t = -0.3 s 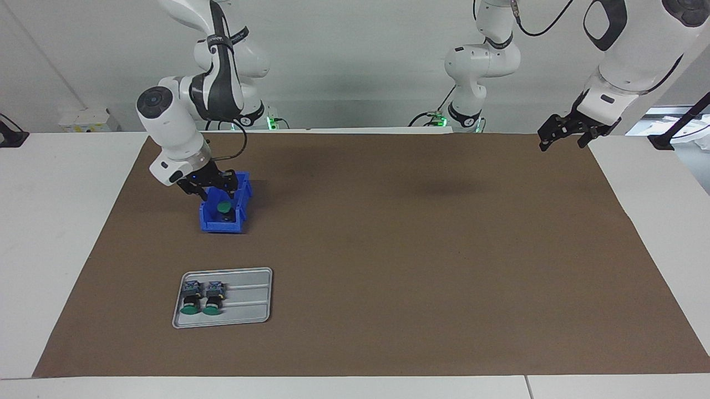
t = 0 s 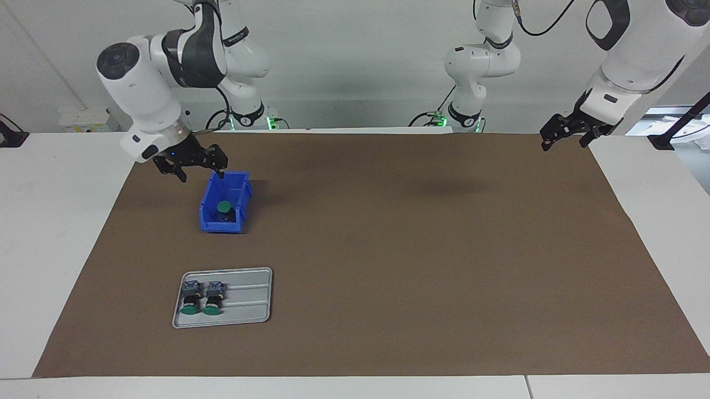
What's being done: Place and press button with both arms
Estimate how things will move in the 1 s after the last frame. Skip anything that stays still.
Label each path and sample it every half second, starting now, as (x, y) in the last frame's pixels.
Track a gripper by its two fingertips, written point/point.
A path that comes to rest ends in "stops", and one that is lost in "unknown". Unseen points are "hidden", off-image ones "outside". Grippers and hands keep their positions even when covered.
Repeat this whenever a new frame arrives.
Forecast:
robot's right gripper: (187, 180)/(221, 178) (141, 155)/(182, 154) (139, 153)/(181, 151)

